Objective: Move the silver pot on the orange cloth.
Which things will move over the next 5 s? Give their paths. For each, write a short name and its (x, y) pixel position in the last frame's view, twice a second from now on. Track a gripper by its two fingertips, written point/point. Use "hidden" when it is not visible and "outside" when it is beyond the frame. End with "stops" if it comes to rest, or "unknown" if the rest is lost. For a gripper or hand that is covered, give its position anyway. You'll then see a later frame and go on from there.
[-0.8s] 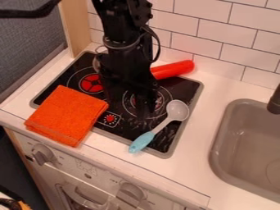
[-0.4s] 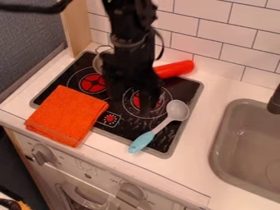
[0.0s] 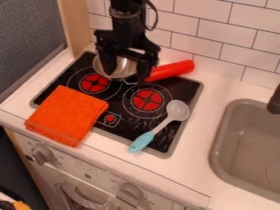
silver pot: (118, 65) (118, 65) (118, 65) (118, 65) (116, 65) (116, 65) (120, 65) (115, 64) (97, 78) (81, 91) (72, 103)
black robot gripper: (109, 75)/(141, 85) (97, 74)/(129, 81) (85, 74)/(117, 77) (73, 73)/(104, 74) (74, 76)/(105, 76) (81, 78)/(108, 78) (93, 73)/(105, 72) (87, 63)/(96, 63) (67, 78)/(76, 78) (49, 92)/(59, 92) (43, 100)/(53, 99)

